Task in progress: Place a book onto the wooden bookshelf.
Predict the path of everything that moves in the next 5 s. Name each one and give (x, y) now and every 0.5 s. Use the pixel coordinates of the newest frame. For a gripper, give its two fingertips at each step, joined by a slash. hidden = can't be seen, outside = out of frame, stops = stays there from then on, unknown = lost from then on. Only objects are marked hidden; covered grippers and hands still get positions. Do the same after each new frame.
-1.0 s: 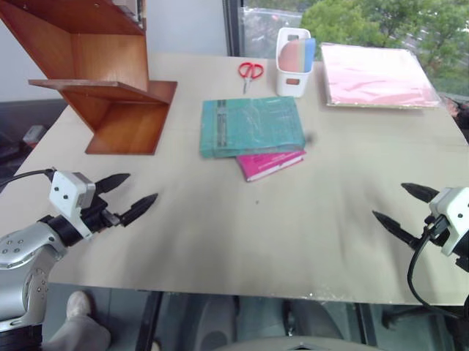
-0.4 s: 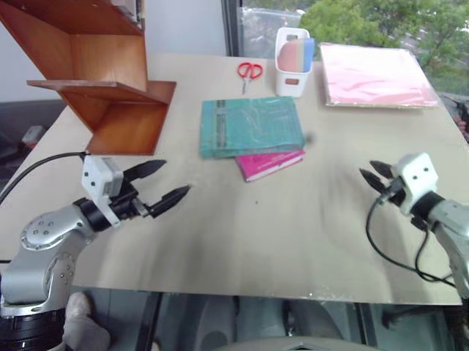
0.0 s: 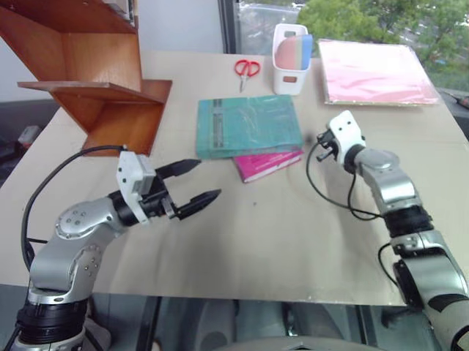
teal book: (248, 127) (243, 127) (236, 130) (239, 130) (243, 131) (243, 131) (242, 131) (214, 116) (229, 84) (221, 72) (156, 71)
left gripper: (202, 161)/(221, 190) (199, 165)/(221, 192) (197, 167)/(220, 189) (211, 155)/(223, 174) (229, 139)/(227, 158) (233, 136)/(229, 151) (230, 140)/(228, 150) (204, 134)/(205, 143) (205, 103)/(202, 100) (187, 78)/(186, 70) (126, 76)/(125, 67)
right gripper: (320, 136)/(317, 139) (297, 148)/(295, 151) (281, 165)/(279, 167) (296, 159)/(285, 175) (316, 153)/(294, 185) (324, 149)/(300, 186) (329, 144)/(306, 183) (330, 140)/(310, 179) (307, 118)/(285, 160) (327, 78)/(300, 122) (320, 74)/(295, 115)

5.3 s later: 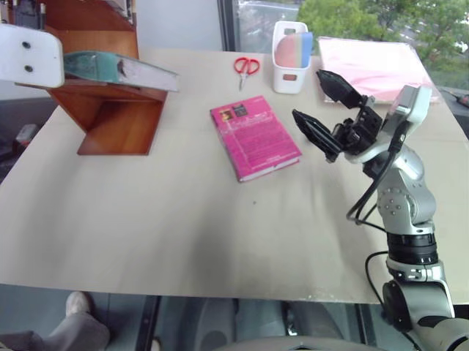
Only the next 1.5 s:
teal book: (117, 71) (106, 73) (102, 73) (97, 72)
left gripper: (89, 75)/(89, 64) (74, 75)/(76, 79) (66, 72)/(70, 96) (62, 73)/(64, 102)
right gripper: (317, 71)/(292, 110) (309, 76)/(287, 118) (302, 85)/(282, 130) (300, 91)/(282, 136)

